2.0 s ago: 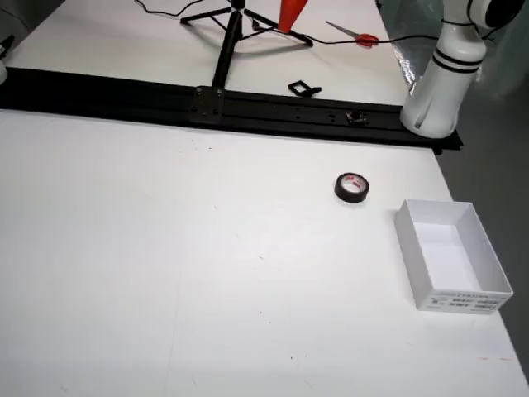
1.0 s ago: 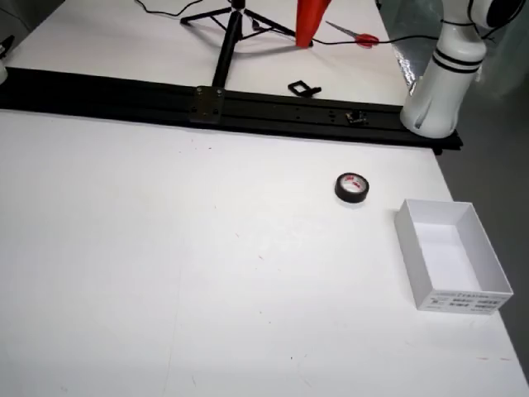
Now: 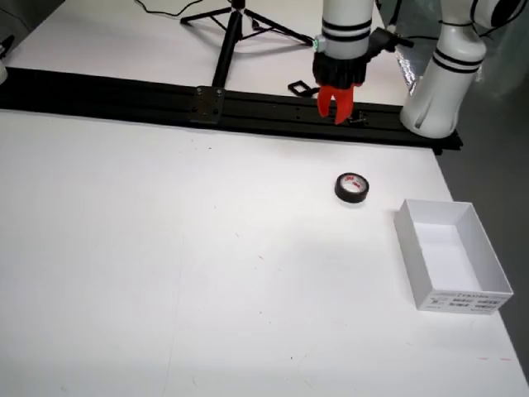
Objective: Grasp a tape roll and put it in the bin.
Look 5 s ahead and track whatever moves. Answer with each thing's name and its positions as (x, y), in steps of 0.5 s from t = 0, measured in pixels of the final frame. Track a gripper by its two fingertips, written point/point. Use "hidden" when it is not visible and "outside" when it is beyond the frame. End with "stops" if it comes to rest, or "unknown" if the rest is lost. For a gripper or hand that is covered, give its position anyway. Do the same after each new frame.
black tape roll: (352, 188) (352, 188) (352, 188) (352, 188) (352, 188) (352, 188) (352, 188) (353, 192) (355, 185) (383, 176) (442, 180)
gripper: (350, 120)/(330, 108) (354, 142)/(333, 129) (356, 152)/(333, 139) (359, 162)/(335, 150) (363, 174)/(339, 162) (364, 183)/(340, 171) (358, 185)/(340, 176) (345, 181)/(345, 181) (344, 174)/(343, 174) (368, 160)/(367, 160) (423, 162)/(422, 162)

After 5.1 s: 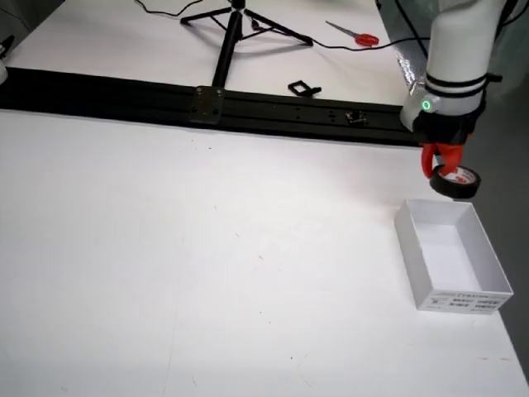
black tape roll: (455, 182) (481, 200) (480, 220) (466, 235) (442, 249) (437, 251) stops
gripper: (435, 164)/(434, 164) (465, 183)/(464, 182) (467, 202)/(466, 202) (460, 212)/(459, 212) (467, 221)/(439, 210) (449, 208)/(449, 208) (400, 179)/(400, 179) (316, 135)/(316, 135) (268, 84)/(268, 84) (259, 56)/(259, 56) (255, 31)/(255, 31)

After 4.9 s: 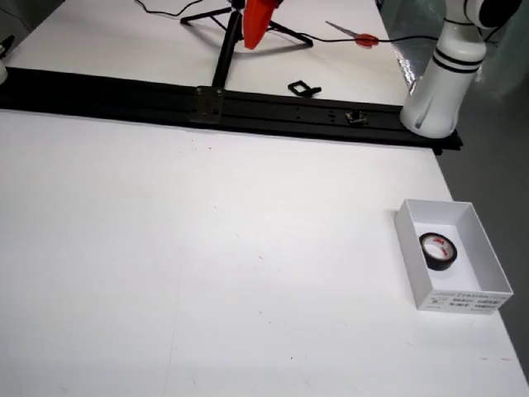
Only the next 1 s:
gripper: (256, 38)/(256, 38) (249, 10)/(249, 10) (250, 5)/(250, 5)

